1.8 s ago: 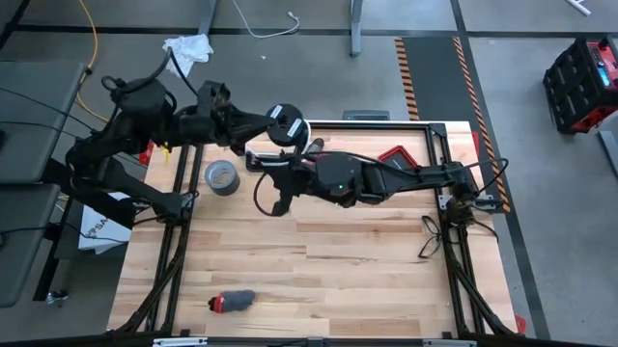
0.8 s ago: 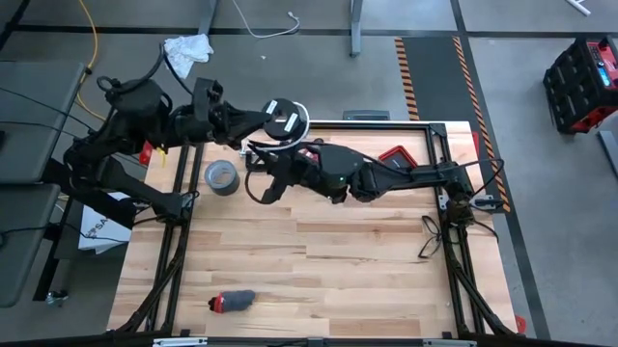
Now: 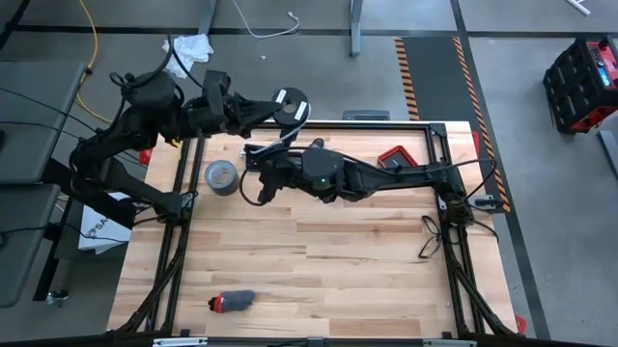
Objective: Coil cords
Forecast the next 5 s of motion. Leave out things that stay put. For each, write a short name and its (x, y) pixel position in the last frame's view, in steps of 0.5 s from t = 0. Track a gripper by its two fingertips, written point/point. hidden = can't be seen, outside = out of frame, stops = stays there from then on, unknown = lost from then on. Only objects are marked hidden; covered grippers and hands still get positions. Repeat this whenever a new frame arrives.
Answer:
black round spool: (290, 107) (289, 97) (282, 89) (248, 91) (213, 93) (219, 114) (205, 113) (202, 112) (202, 111) (215, 113) (241, 124)
white cord: (288, 134) (281, 132) (273, 129) (256, 121) (239, 113) (241, 129) (232, 128) (230, 127) (230, 126) (242, 132) (264, 153)
robot's left gripper: (280, 104)/(280, 104) (274, 91)/(274, 91) (278, 86)/(278, 86) (245, 81)/(245, 81) (208, 101)/(208, 101) (206, 120)/(206, 120) (199, 124)/(199, 124) (196, 123)/(196, 123) (197, 121)/(197, 121) (202, 121)/(202, 121) (235, 125)/(235, 125)
robot's right gripper: (245, 148)/(245, 148) (247, 160)/(247, 160) (243, 170)/(243, 170) (243, 178)/(246, 166) (249, 172)/(253, 161) (253, 171)/(257, 160) (257, 166)/(261, 157) (251, 171)/(255, 162) (249, 170)/(252, 161) (249, 169)/(250, 168) (242, 182)/(242, 182)

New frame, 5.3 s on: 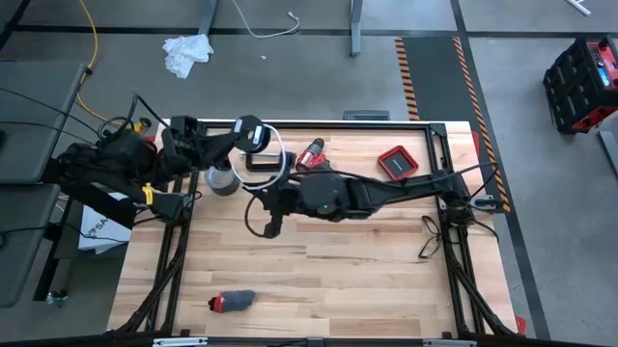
black round spool: (251, 134) (261, 151) (257, 152) (256, 156) (256, 163) (245, 169) (235, 169) (227, 165) (219, 161) (221, 181) (226, 188)
white cord: (269, 168) (275, 166) (266, 162) (257, 155) (258, 153) (260, 157) (259, 158) (255, 157) (252, 155) (250, 164) (257, 171)
robot's left gripper: (240, 135)/(240, 135) (252, 152)/(252, 152) (248, 154)/(248, 154) (244, 153)/(244, 153) (245, 154)/(245, 154) (236, 171)/(236, 171) (229, 168)/(229, 168) (227, 170)/(227, 170) (214, 160)/(214, 160) (215, 191)/(215, 191) (218, 192)/(218, 192)
robot's right gripper: (244, 185)/(244, 185) (240, 173)/(240, 173) (236, 162)/(236, 162) (235, 166)/(235, 166) (238, 164)/(238, 164) (246, 169)/(246, 169) (252, 176)/(252, 176) (258, 184)/(258, 184) (266, 185)/(266, 185) (267, 190)/(267, 190) (288, 194)/(288, 194)

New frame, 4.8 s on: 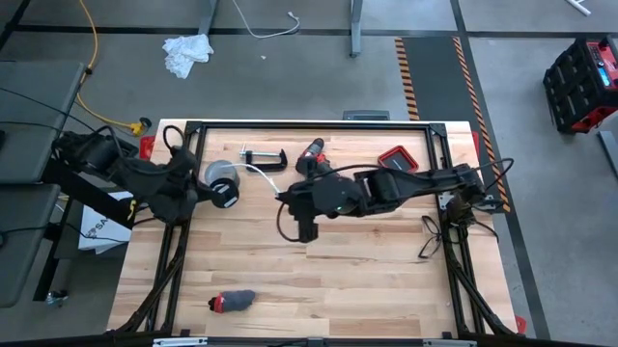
black round spool: (224, 193) (228, 181) (234, 172) (228, 158) (241, 150) (255, 144) (258, 132) (257, 123) (257, 114) (244, 125) (250, 127)
white cord: (251, 171) (267, 173) (275, 167) (270, 162) (272, 159) (277, 161) (266, 163) (263, 163) (269, 156) (265, 130) (262, 134)
robot's left gripper: (220, 193)/(220, 193) (225, 182)/(225, 182) (230, 175)/(230, 175) (222, 162)/(222, 162) (219, 142)/(219, 142) (247, 149)/(247, 149) (253, 134)/(253, 134) (253, 127)/(253, 127) (257, 122)/(257, 122) (233, 126)/(233, 126) (239, 130)/(239, 130)
robot's right gripper: (276, 196)/(276, 196) (303, 191)/(303, 191) (321, 192)/(321, 192) (329, 184)/(329, 184) (317, 187)/(317, 187) (280, 205)/(280, 205) (253, 211)/(253, 211) (251, 226)/(251, 221) (259, 228)/(260, 216) (259, 222)/(264, 212) (268, 216)/(274, 205)

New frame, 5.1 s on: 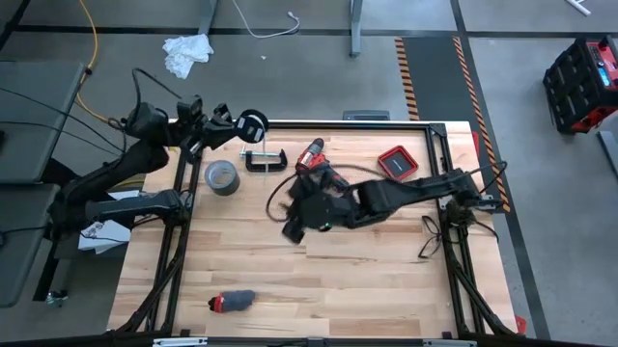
black round spool: (252, 126) (237, 120) (221, 114) (193, 107) (213, 101) (210, 100) (208, 99) (210, 98) (219, 91) (234, 92) (252, 100)
white cord: (262, 136) (247, 129) (232, 122) (210, 121) (229, 113) (227, 112) (225, 112) (227, 111) (235, 107) (251, 109) (266, 114)
robot's left gripper: (242, 130)/(242, 130) (232, 133)/(232, 133) (211, 119)/(211, 119) (186, 112)/(186, 112) (202, 106)/(202, 106) (197, 105)/(197, 105) (197, 104)/(197, 104) (197, 104)/(197, 104) (198, 103)/(198, 103) (230, 92)/(230, 92) (243, 104)/(243, 104)
robot's right gripper: (278, 205)/(284, 194) (275, 178)/(278, 166) (246, 167)/(246, 155) (246, 155)/(246, 143) (242, 164)/(241, 151) (245, 160)/(245, 148) (246, 164)/(246, 153) (246, 162)/(246, 155) (247, 161)/(247, 161) (241, 147)/(241, 146) (239, 128)/(239, 128)

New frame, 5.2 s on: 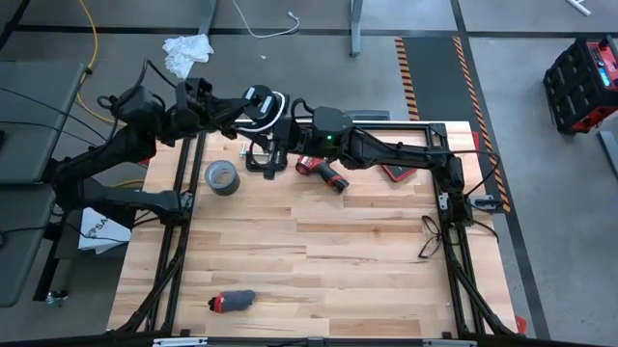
black round spool: (259, 103) (250, 125) (240, 148) (240, 135) (243, 113) (238, 101) (221, 103) (205, 106) (195, 107) stops
white cord: (269, 116) (257, 128) (244, 140) (243, 131) (246, 117) (244, 108) (237, 107) (229, 107) (225, 107) stops
robot's left gripper: (250, 104)/(250, 104) (246, 124)/(246, 124) (236, 148)/(236, 148) (216, 143)/(216, 143) (213, 96)/(213, 96) (246, 106)/(246, 106) (222, 104)/(222, 104) (210, 109)/(210, 109) (188, 113)/(188, 113) stops
robot's right gripper: (237, 129)/(237, 128) (236, 122)/(236, 122) (241, 113)/(241, 113) (254, 108)/(254, 108) (251, 118)/(251, 118) (244, 131)/(244, 131) (242, 144)/(242, 137) (243, 143)/(244, 134) (246, 142)/(247, 134) stops

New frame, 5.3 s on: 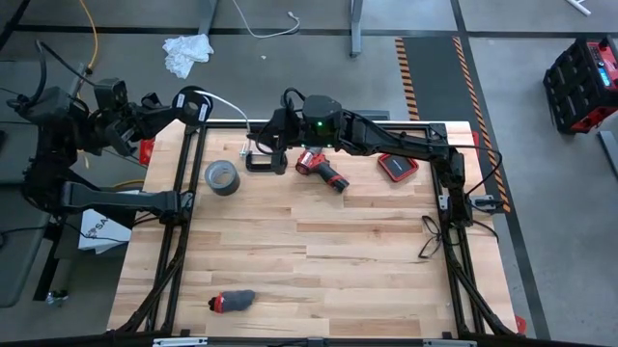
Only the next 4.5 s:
black round spool: (192, 106) (215, 100) (245, 101) (262, 111) (260, 120) (243, 127) (229, 123) (227, 132) (228, 136) (223, 122)
white cord: (223, 107) (236, 111) (254, 116) (263, 120) (256, 130) (243, 127) (227, 119) (231, 124) (234, 130) (231, 114)
robot's left gripper: (187, 109)/(187, 109) (201, 102)/(201, 102) (236, 100)/(236, 100) (253, 109)/(253, 109) (253, 120)/(253, 120) (237, 139)/(237, 139) (222, 134)/(222, 134) (223, 132)/(223, 132) (225, 142)/(225, 142) (214, 122)/(214, 122)
robot's right gripper: (248, 136)/(248, 133) (247, 148)/(247, 148) (241, 147)/(241, 147) (245, 130)/(245, 130) (238, 120)/(238, 120) (244, 102)/(244, 102) (256, 99)/(256, 99) (262, 113)/(262, 113) (266, 133)/(266, 132) (266, 150)/(270, 138)

